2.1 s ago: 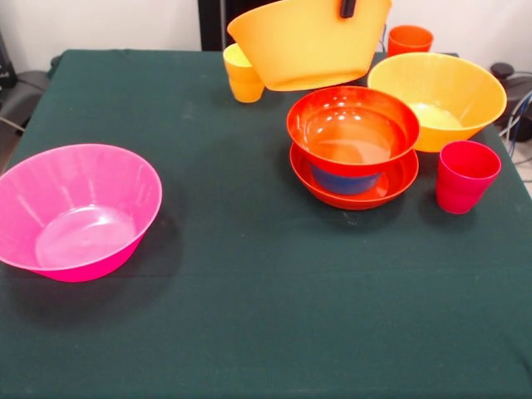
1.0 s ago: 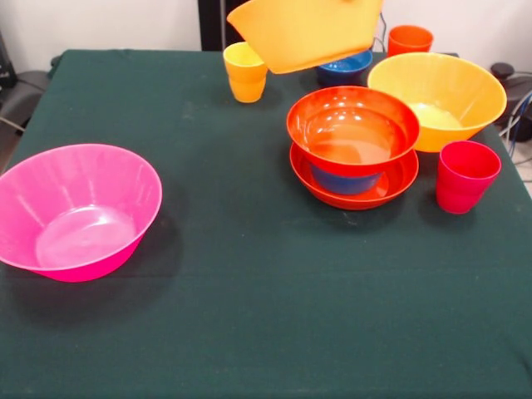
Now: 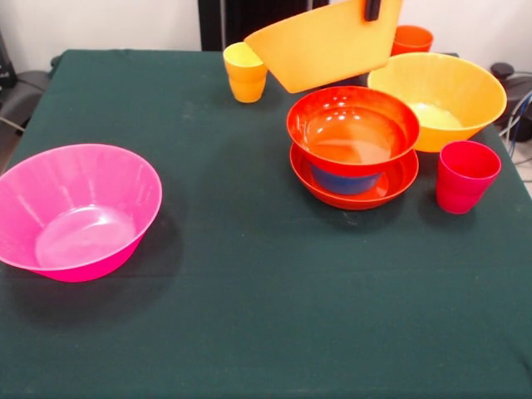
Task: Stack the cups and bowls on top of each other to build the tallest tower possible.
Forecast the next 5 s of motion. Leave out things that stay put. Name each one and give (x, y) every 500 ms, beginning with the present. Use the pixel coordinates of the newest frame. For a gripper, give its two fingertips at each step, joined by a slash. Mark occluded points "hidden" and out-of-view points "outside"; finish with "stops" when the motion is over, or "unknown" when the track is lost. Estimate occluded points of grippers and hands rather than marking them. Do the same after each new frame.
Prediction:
large yellow bowl: (327, 42) (337, 50) (344, 57) (350, 63) (355, 66) (352, 68) (352, 72) (348, 81) (342, 91) (345, 98) (344, 103)
gripper: (368, 16)/(368, 16) (376, 26)/(376, 26) (388, 36)/(388, 36) (400, 42)/(400, 42) (400, 45)/(400, 45) (400, 45)/(400, 45) (405, 44)/(405, 44) (397, 57)/(397, 57) (391, 69)/(391, 69) (395, 78)/(395, 78) (397, 85)/(397, 85)

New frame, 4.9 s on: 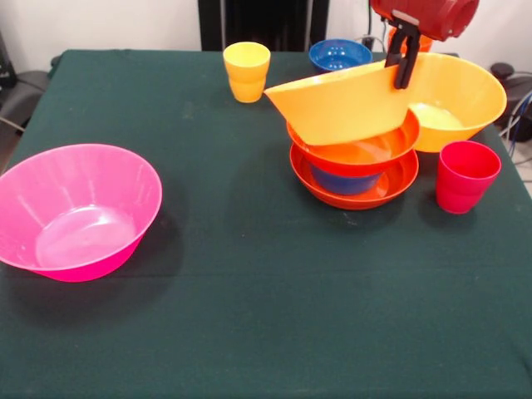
large yellow bowl: (344, 102) (342, 106) (343, 107) (340, 106) (348, 114) stops
gripper: (397, 85)/(397, 85) (393, 88)/(393, 88) (397, 92)/(397, 92) (392, 92)/(392, 92) (394, 94)/(368, 76) (394, 93)/(368, 75) (410, 71)/(380, 54) (437, 0)/outside outside outside outside

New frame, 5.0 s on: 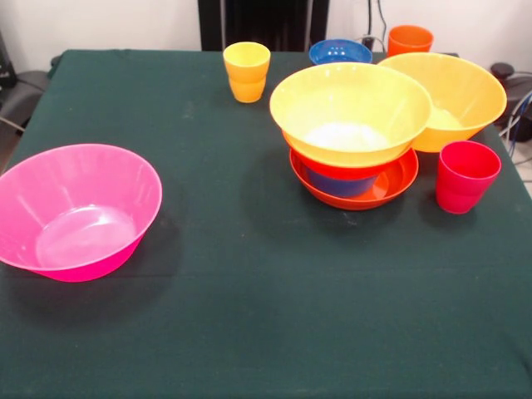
gripper: outside outside outside outside outside outside outside (446, 5)/outside (417, 24)/(382, 13) (380, 42)/(349, 31) (378, 54)/(350, 43)

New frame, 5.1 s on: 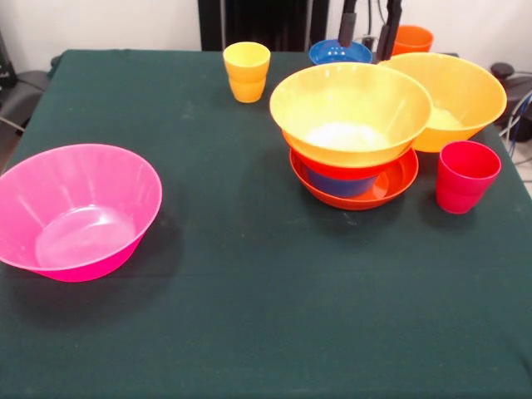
gripper: (379, 57)/(351, 46) (382, 63)/(356, 51) (382, 61)/(357, 50) (382, 58)/(358, 46) (383, 47)/(359, 35) (382, 41)/(359, 29) (379, 37)/(357, 26) stops

